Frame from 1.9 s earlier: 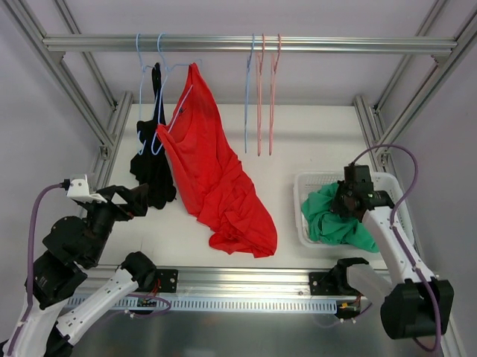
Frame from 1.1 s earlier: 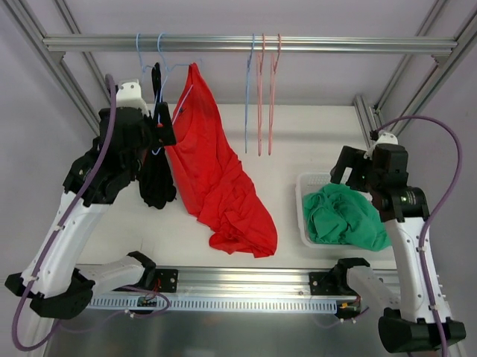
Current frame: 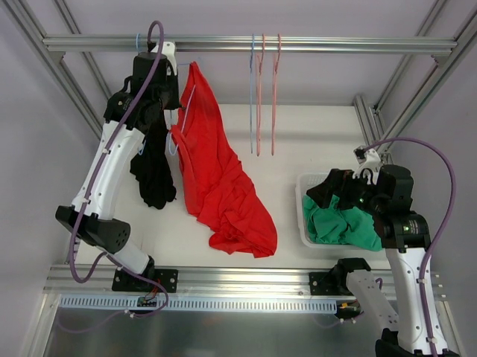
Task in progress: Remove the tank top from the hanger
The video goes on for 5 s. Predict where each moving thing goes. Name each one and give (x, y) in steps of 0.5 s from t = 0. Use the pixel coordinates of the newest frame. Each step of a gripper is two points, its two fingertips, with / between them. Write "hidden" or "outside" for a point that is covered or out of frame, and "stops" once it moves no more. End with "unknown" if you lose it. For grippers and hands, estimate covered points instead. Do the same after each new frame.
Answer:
red tank top: (220, 178) (219, 174) (215, 189) (218, 214) (218, 218) (218, 216) (223, 221) (231, 226) (230, 231) stops
blue wire hanger: (180, 95) (178, 86) (171, 140) (178, 204) (176, 217) (177, 208) (181, 157) (216, 111) (190, 111) (201, 146) (225, 96)
robot's left gripper: (174, 95)/(177, 95) (176, 83)/(176, 83) (168, 133)/(169, 133) (171, 211)/(171, 211) (174, 223)/(174, 223) (164, 224)/(164, 224) (167, 171)/(167, 172) (216, 126)/(216, 126) (185, 130)/(185, 130) (200, 149)/(200, 149) (225, 92)/(226, 92)
robot's right gripper: (308, 191)/(330, 189) (303, 190)/(323, 188) (286, 198)/(297, 185) (218, 198)/(233, 181) (220, 175)/(220, 175) (241, 139)/(241, 139) (254, 158)/(254, 158) (257, 187)/(257, 187) (254, 220)/(256, 219) (251, 225)/(271, 208) (259, 228)/(279, 213)

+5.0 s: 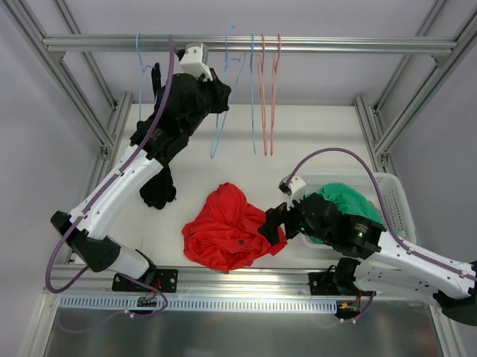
red tank top: (230, 231) (230, 231) (230, 231) (230, 231) (241, 226) (282, 212) (355, 192) (347, 210) (349, 207) stops
blue wire hanger: (227, 91) (236, 94) (233, 94) (240, 94) stops
robot's left gripper: (230, 88)/(230, 87) (241, 92)/(242, 92) (214, 121)/(242, 121) (136, 155)/(165, 153) (126, 185)/(156, 185) (120, 189)/(150, 188) (118, 190)/(148, 188) (119, 190)/(148, 188) (110, 147)/(145, 143) (114, 81)/(150, 75) (142, 89)/(146, 89)
robot's right gripper: (259, 229)/(279, 214) (252, 234)/(272, 220) (242, 239)/(262, 225) (218, 228)/(239, 214) (229, 236)/(230, 235) (294, 200)/(296, 199) (373, 176)/(376, 176) (347, 211)/(348, 212) (350, 184)/(371, 198) (346, 169)/(374, 177) (318, 185)/(339, 183)

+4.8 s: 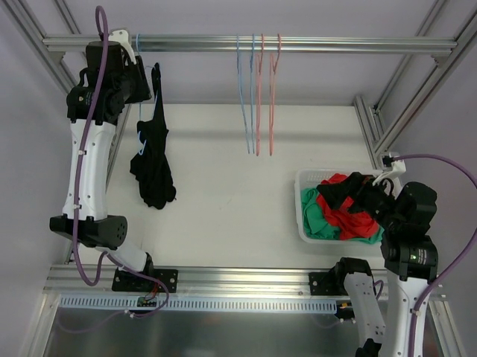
black tank top: (154, 156) (153, 155) (160, 160) (169, 181) (181, 210) (186, 209) (193, 216) (198, 209) (192, 218) (195, 221) (197, 222)
blue wire hanger: (145, 97) (145, 94) (156, 119) (173, 176) (187, 226) (187, 230) (193, 214) (194, 121) (158, 93) (145, 145) (141, 172)
robot's left gripper: (138, 89)/(148, 88) (145, 87)/(145, 87) (149, 87)/(149, 86) (168, 177)/(169, 177) (186, 228)/(186, 229) (187, 230)/(187, 230) (182, 232)/(182, 233) (176, 137)/(176, 137) (143, 144)/(143, 145) (138, 149)/(138, 149) (133, 175)/(133, 175)
robot's right gripper: (319, 185)/(341, 184) (319, 184)/(340, 181) (316, 185)/(336, 181) (285, 201)/(295, 190) (231, 198)/(244, 188) (244, 182)/(244, 182) (269, 172)/(269, 172) (261, 188)/(261, 188) (230, 215)/(230, 215) (193, 224)/(212, 207) (189, 224)/(207, 208)

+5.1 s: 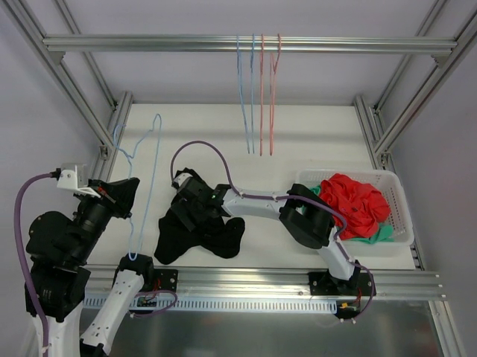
black tank top: (197, 222) (199, 222) (199, 222) (199, 222) (199, 222) (202, 223) (231, 224) (297, 200) (351, 196) (358, 200) (356, 198)
blue wire hanger: (140, 176) (150, 141) (163, 117) (176, 94) (184, 94) (180, 94) (187, 94) (180, 94) (179, 94) (186, 94) (180, 94)
robot's left gripper: (137, 177)/(137, 177) (148, 132)/(149, 132) (178, 81)/(179, 81) (178, 95)/(186, 94) (114, 142)/(145, 137) (118, 188)/(146, 183) stops
robot's right gripper: (189, 223)/(207, 207) (195, 223)/(214, 206) (198, 222)/(217, 204) (200, 231)/(218, 212) (189, 228)/(206, 210) (189, 227)/(206, 211) (223, 223)/(224, 223) (313, 186)/(314, 185) (383, 166)/(385, 166) (350, 206)/(351, 207) (346, 185)/(369, 200)

